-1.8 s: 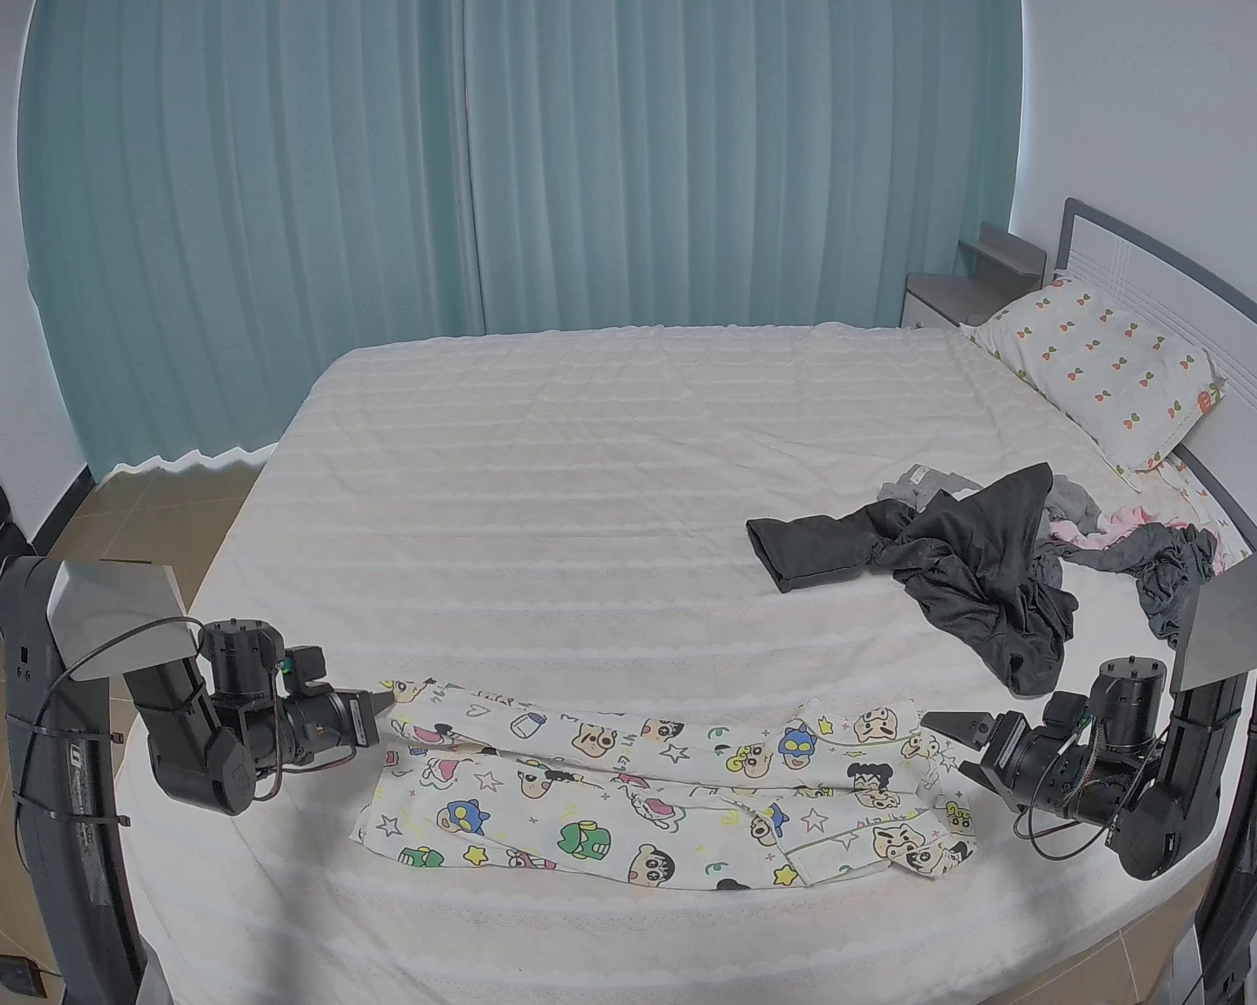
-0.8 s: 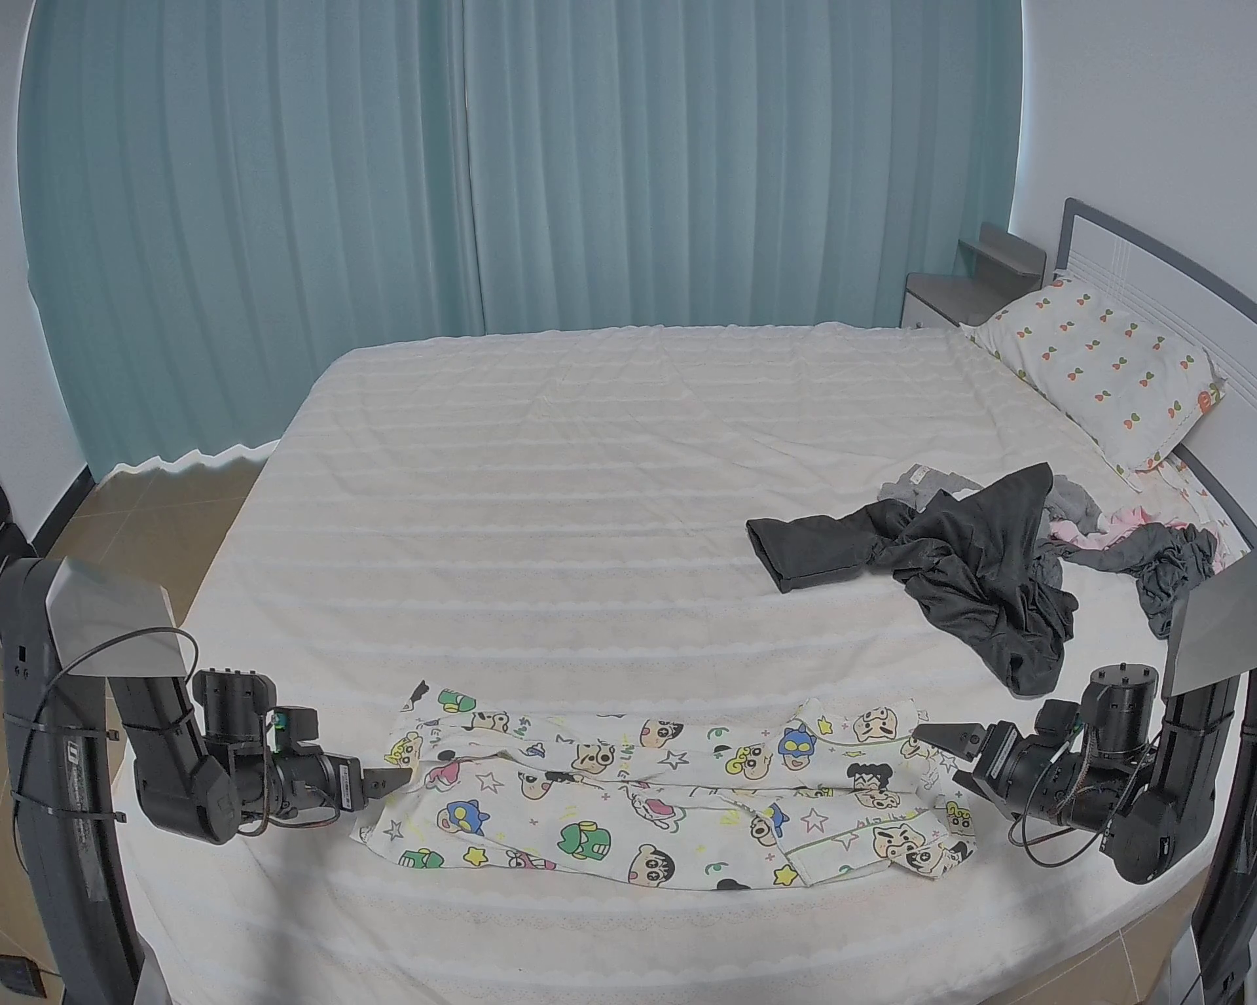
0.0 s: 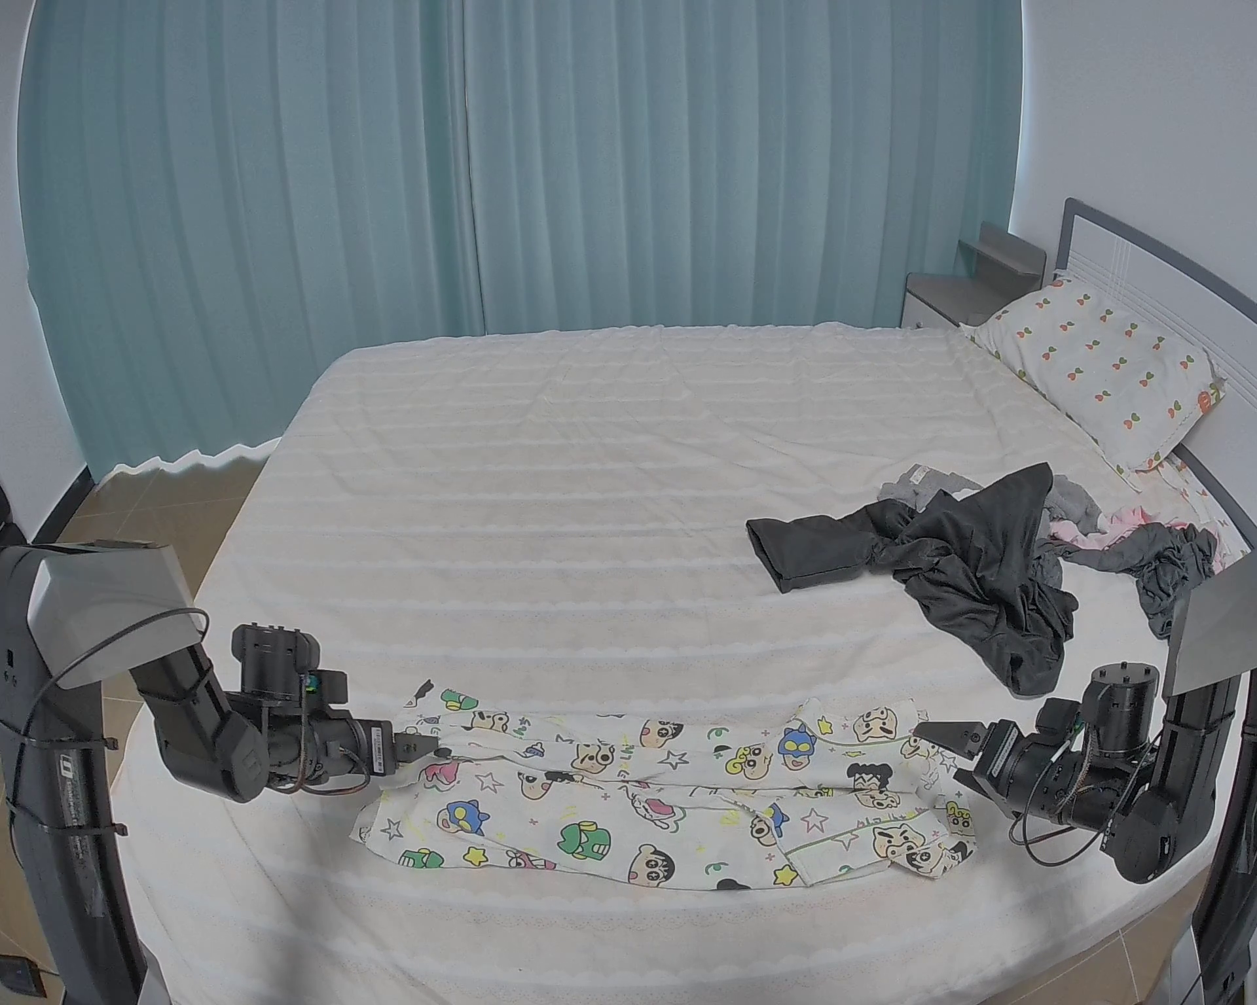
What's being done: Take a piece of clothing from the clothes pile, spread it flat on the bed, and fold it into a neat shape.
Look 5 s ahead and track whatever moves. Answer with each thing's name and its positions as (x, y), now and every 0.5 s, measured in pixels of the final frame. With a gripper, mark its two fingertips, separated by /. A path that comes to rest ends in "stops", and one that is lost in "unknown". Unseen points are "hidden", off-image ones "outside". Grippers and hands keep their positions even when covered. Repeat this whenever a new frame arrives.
white cartoon-print pants: (668, 795) (668, 795) (658, 793) (634, 789) (548, 777) (526, 771) (505, 766) (483, 760) (511, 779) (515, 771) (515, 757)
robot's left gripper: (364, 739)/(436, 746) (400, 761)/(474, 772) (436, 771)/(440, 771) (390, 737)/(394, 737) (286, 709)/(289, 708) (166, 659)/(169, 658) (256, 678)/(260, 677) (460, 689)/(466, 687) (525, 707)/(584, 691) (479, 718)/(572, 685) (471, 738)/(554, 693)

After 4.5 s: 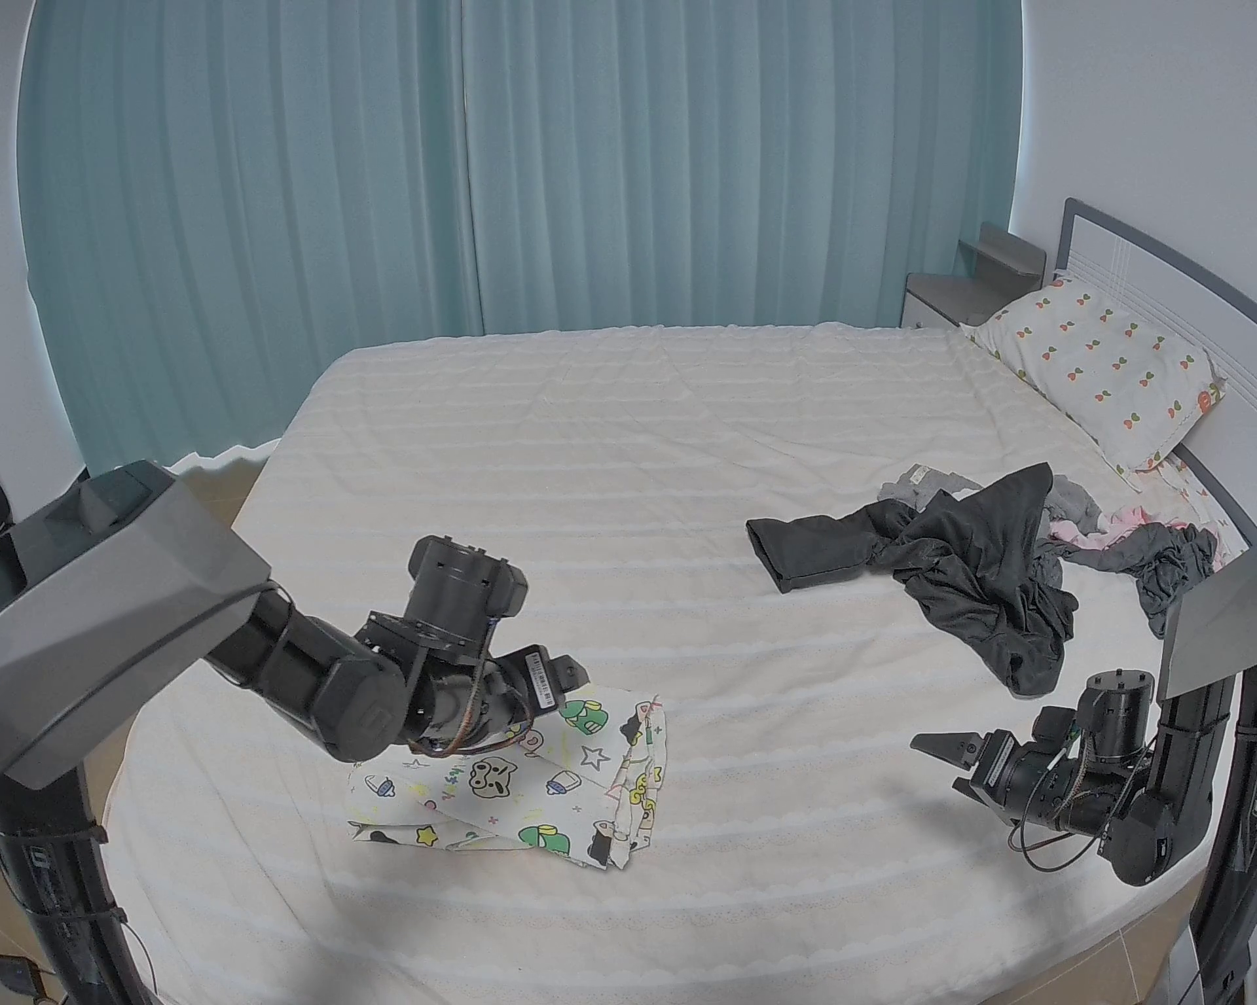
white cartoon-print pants: (515, 771) (515, 757) (535, 747) (587, 747) (643, 746) (673, 749) stops
robot's left gripper: (479, 718)/(572, 685) (471, 738)/(554, 693) (447, 730)/(521, 681) (410, 708)/(477, 654) (389, 705)/(450, 648) (394, 719)/(454, 661) (403, 729)/(463, 672) (404, 731)/(464, 675) (405, 735)/(466, 680) stops
robot's right gripper: (916, 741)/(956, 782) (913, 747)/(954, 787) (911, 747)/(952, 787) (871, 730)/(919, 766) (738, 703)/(800, 732) (693, 728)/(760, 755) (697, 676)/(765, 707) (740, 574)/(799, 612) (752, 675)/(813, 707) (725, 741)/(791, 764) (742, 776)/(811, 793)

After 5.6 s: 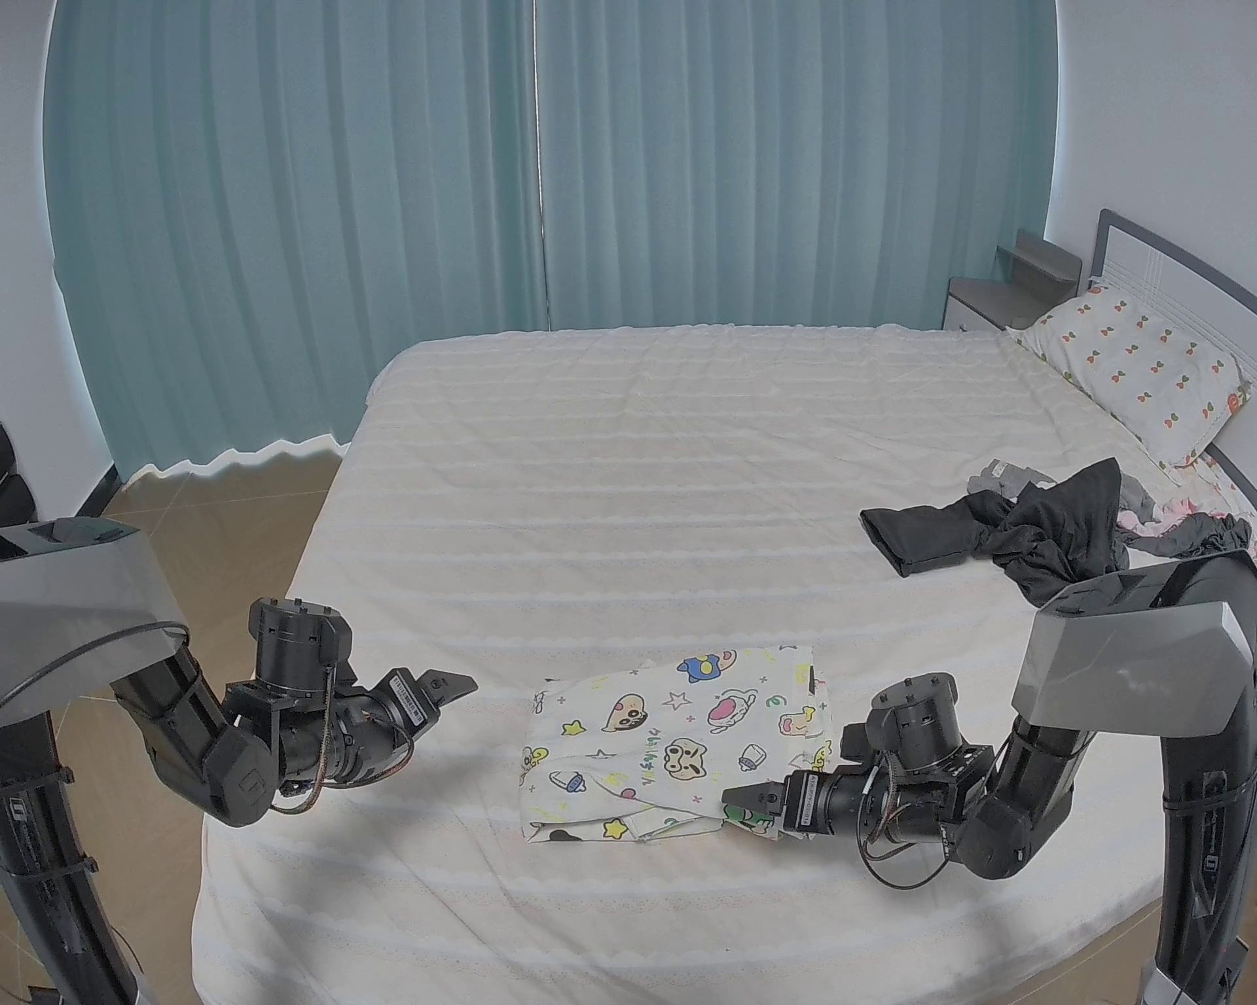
white cartoon-print pants: (680, 750) (682, 751) (684, 752) (687, 755) (691, 757) (691, 758) (691, 758) (691, 758) (693, 757) (695, 756) (706, 758)
robot's left gripper: (410, 740)/(471, 686) (410, 745)/(471, 691) (410, 746)/(471, 693) (416, 752)/(479, 701) (421, 755)/(485, 704) (437, 754)/(510, 724) (492, 756)/(571, 749) (549, 762)/(629, 760) (592, 776)/(600, 776) (583, 751)/(591, 750) (601, 757)/(610, 756)
robot's right gripper: (726, 792)/(797, 803) (776, 793)/(779, 793) (823, 799)/(826, 799) (848, 802)/(851, 802) (851, 809)/(862, 809) (812, 769)/(881, 773) (782, 744)/(850, 751) (746, 762)/(814, 767) (767, 756)/(773, 757) (769, 730)/(774, 732) (789, 729)/(795, 731)

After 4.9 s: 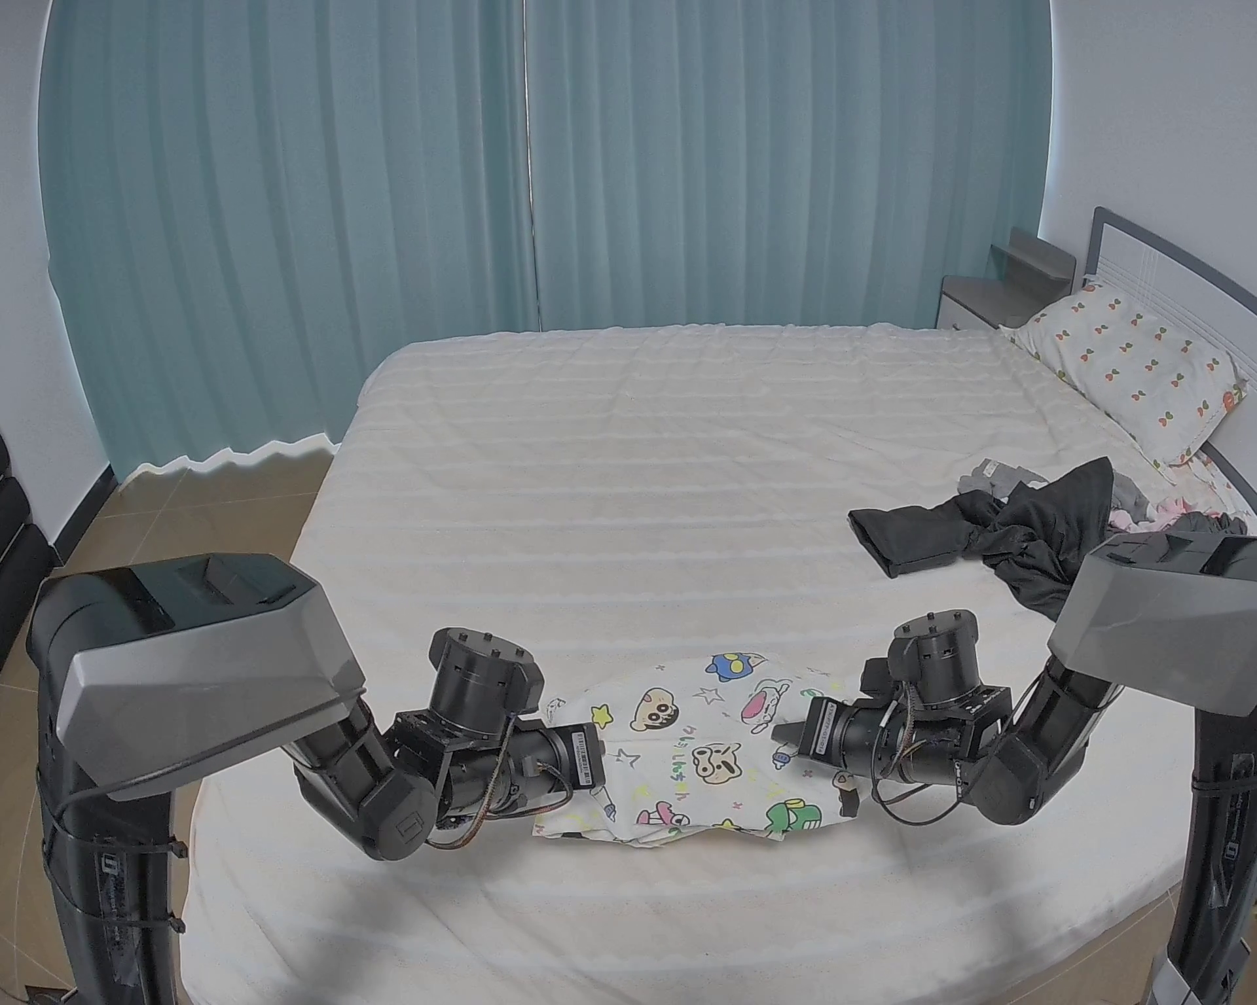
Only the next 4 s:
white cartoon-print pants: (697, 756) (734, 765) (762, 773) (754, 788) (747, 802) stops
robot's left gripper: (593, 752)/(602, 751) (630, 764)/(638, 763) (650, 772)/(659, 771) (634, 784)/(643, 783) (561, 800)/(652, 788) (457, 731)/(544, 706) (296, 627)/(395, 597) (62, 638)/(145, 602) outside/(56, 784)
robot's right gripper: (784, 729)/(790, 731) (820, 733)/(826, 735) (837, 735)/(843, 737) (830, 753)/(835, 755) (800, 773)/(869, 791) (914, 685)/(979, 710) (1052, 639)/(1116, 651) (1183, 735)/(1241, 708) (1187, 832)/(1253, 784)

